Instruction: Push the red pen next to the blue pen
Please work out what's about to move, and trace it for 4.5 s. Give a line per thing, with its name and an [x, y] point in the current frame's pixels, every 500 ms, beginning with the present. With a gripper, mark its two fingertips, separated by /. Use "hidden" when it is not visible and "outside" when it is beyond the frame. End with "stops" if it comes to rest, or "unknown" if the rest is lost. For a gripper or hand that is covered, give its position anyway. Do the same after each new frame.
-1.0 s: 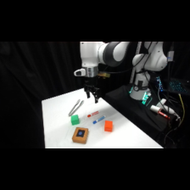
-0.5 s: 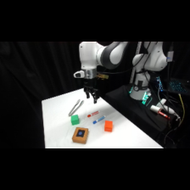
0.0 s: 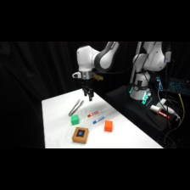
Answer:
red marker pen: [94, 114] [94, 114] [94, 114] [94, 114] [94, 114] [95, 116] [97, 118] [97, 119] stops
black robot gripper: [85, 96]/[91, 101] [86, 98]/[91, 104] [87, 101]/[91, 106] [88, 103]/[92, 109] [89, 106]/[94, 111] [90, 109]/[96, 115] [91, 112]/[98, 117] [92, 113]/[99, 118] [93, 112]/[99, 117] [92, 104]/[98, 110]

